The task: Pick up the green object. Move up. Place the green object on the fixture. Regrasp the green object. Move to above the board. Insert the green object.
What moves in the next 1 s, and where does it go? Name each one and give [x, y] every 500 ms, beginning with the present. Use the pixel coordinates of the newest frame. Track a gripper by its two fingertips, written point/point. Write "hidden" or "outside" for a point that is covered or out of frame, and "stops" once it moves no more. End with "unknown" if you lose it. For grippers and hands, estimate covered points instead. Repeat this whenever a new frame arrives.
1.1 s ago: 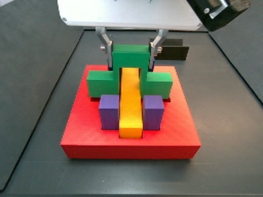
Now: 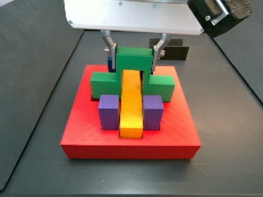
green arch block: [133, 76] [132, 79] [131, 86]
gripper: [143, 67]/[124, 66] [143, 68]/[123, 67] [141, 77]/[122, 76]

